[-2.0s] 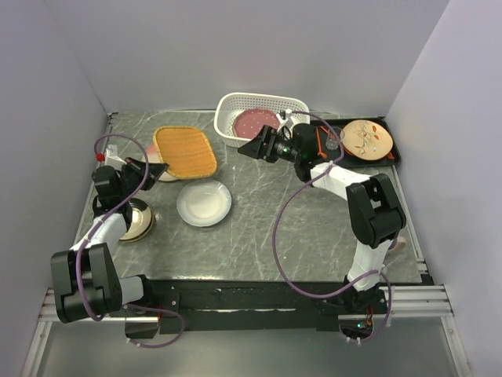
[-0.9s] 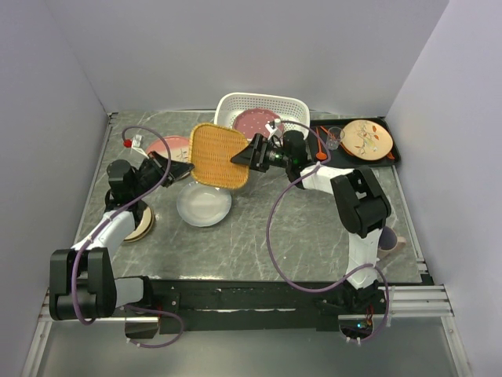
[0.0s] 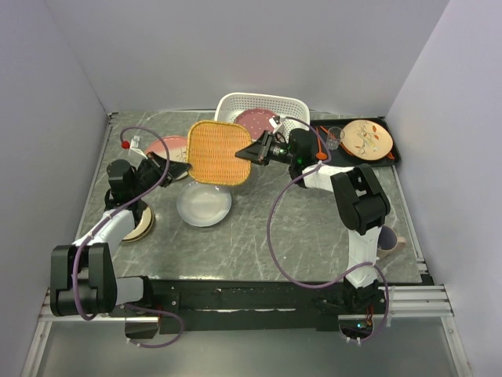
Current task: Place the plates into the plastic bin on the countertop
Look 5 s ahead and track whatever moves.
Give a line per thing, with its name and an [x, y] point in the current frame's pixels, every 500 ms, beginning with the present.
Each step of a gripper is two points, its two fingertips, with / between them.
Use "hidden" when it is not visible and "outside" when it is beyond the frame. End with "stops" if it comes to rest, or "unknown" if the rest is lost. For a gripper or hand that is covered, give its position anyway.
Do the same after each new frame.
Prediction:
orange woven square plate: [220, 152] [219, 154] [217, 160] [217, 166] [219, 163] [225, 149] [236, 130] [246, 116] [253, 112] [257, 112] [261, 113]
robot's left gripper: [190, 165]/[190, 165] [190, 167]/[191, 167] [188, 170]/[196, 163] [185, 170]/[197, 162] stops
robot's right gripper: [236, 155]/[236, 155] [236, 156]/[236, 156] [233, 161]/[233, 161] [232, 162]/[233, 163] [234, 166]/[234, 166] [241, 147]/[242, 148] [251, 134]/[252, 135] [261, 112]/[262, 113] [266, 109]/[267, 110] [270, 112]/[271, 113] [275, 112]/[276, 113]

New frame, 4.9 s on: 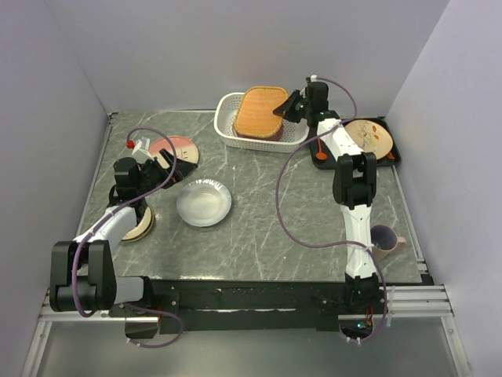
orange woven square plate: [261, 112] [262, 115] [260, 117] [259, 120] stops
robot's left gripper: [183, 173]/[196, 165] [183, 173]/[196, 165] [183, 173]/[196, 165] [183, 173]/[196, 165] [182, 173]/[196, 165] [179, 173]/[193, 165] [176, 180]/[191, 169] [161, 190]/[173, 173] [156, 187]/[166, 168] [152, 178]/[160, 165] [152, 173]/[154, 171]
robot's right gripper: [275, 112]/[275, 112] [275, 115]/[276, 116] [274, 119]/[275, 119] [271, 119]/[278, 124] [273, 122]/[284, 131] [280, 118]/[292, 128] [278, 107]/[291, 115] [257, 119]/[271, 125] [249, 128]/[264, 133] stops

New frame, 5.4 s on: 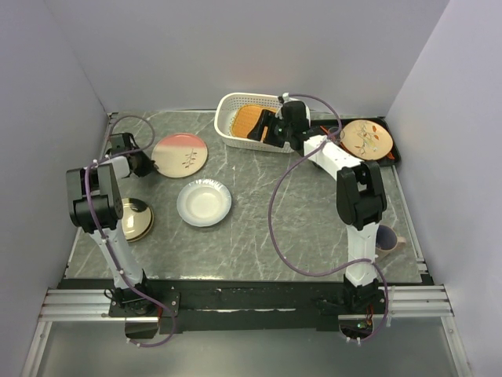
pink and cream plate: [180, 155] [187, 155] [196, 158] [218, 169] [229, 176] [230, 178] [231, 179] [229, 181] stops
white fluted plate: [204, 203] [204, 203] [204, 203] [204, 206] [204, 210] [203, 212] [203, 213] [201, 215] stops
robot's left gripper: [156, 169]/[157, 168] [163, 168]/[164, 167] [172, 172]/[173, 172] [191, 181]/[192, 180] [200, 186]/[202, 185] stops
robot's right gripper: [248, 137]/[263, 141] [241, 141]/[255, 144] [234, 151]/[248, 154] [236, 163]/[249, 165] [250, 171]/[262, 174] [249, 168]/[260, 172] [247, 172]/[256, 176] [248, 176]/[253, 179] [247, 181]/[252, 185] [242, 179]/[253, 184] [234, 186]/[236, 190]

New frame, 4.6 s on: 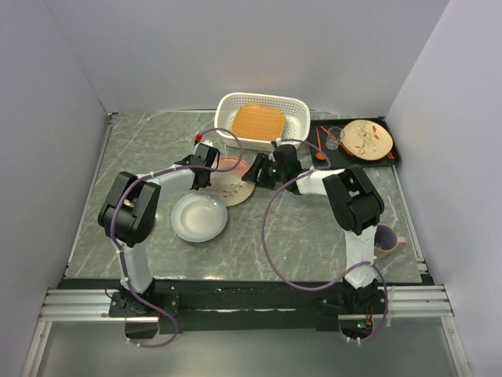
pink and cream plate: [229, 181] [231, 185] [231, 185] [232, 185] [235, 184] [240, 180] [245, 176] [248, 170] [251, 154] [257, 132] [261, 115]
robot's left gripper: [199, 182]/[200, 182] [203, 184]/[203, 184] [203, 183]/[204, 183] [199, 180]/[212, 181] [195, 179]/[218, 179] [192, 183]/[216, 181] [187, 179]/[211, 174] [188, 179]/[210, 174] [187, 174]/[208, 169] [189, 176]/[209, 171] [190, 178]/[210, 173]
robot's right gripper: [242, 179]/[252, 184] [233, 189]/[234, 193] [233, 194]/[234, 195] [234, 194]/[235, 195] [238, 192]/[238, 193] [243, 189]/[244, 190] [249, 185]/[251, 186] [253, 180]/[254, 180] [257, 170]/[258, 171] [260, 141]/[261, 142] [264, 123]/[266, 124]

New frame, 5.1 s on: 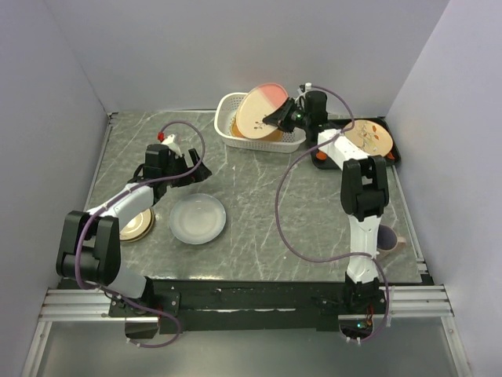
pink and cream plate: [262, 111] [260, 106] [259, 107] [259, 115] [261, 117] [263, 119] stops
robot's left gripper: [190, 178]/[211, 173] [190, 179]/[211, 174] [191, 180]/[211, 174] [191, 180]/[211, 174] [191, 180]/[211, 175] [191, 180]/[211, 175] [191, 180]/[211, 175] [191, 180]/[211, 175] [190, 181]/[210, 176] [186, 183]/[207, 177] [177, 197]/[198, 188]
robot's right gripper: [264, 120]/[265, 121] [262, 115]/[263, 116] [261, 115]/[262, 116] [260, 122]/[261, 123] [261, 123]/[266, 129] [265, 128]/[275, 136] [268, 126]/[282, 136] [275, 126]/[290, 135] [287, 119]/[305, 128] [279, 122]/[296, 130] [248, 152]/[265, 156]

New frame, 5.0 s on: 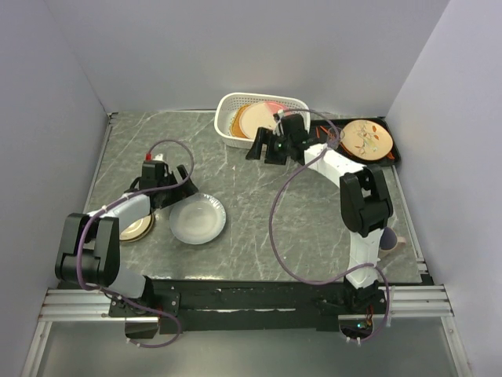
white fluted plate: [198, 218] [198, 218] [198, 218] [198, 218] [198, 218] [198, 218] [198, 218] [199, 218] [204, 215] [214, 200] [222, 183]
robot's left gripper: [176, 200]/[197, 190] [174, 200]/[195, 189] [175, 200]/[195, 189] [175, 200]/[196, 189] [176, 200]/[196, 189] [176, 200]/[196, 189] [175, 199]/[196, 188] [175, 197]/[195, 186] [174, 193]/[194, 183] [171, 185]/[191, 175] [168, 184]/[189, 175]
robot's right gripper: [247, 157]/[264, 161] [233, 174]/[248, 177] [223, 187]/[235, 190] [211, 205]/[223, 206] [210, 207]/[219, 208] [211, 212]/[212, 212] [211, 212]/[212, 212] [211, 212]/[212, 212] [219, 208]/[220, 208] [230, 197]/[232, 197] [238, 179]/[239, 180]

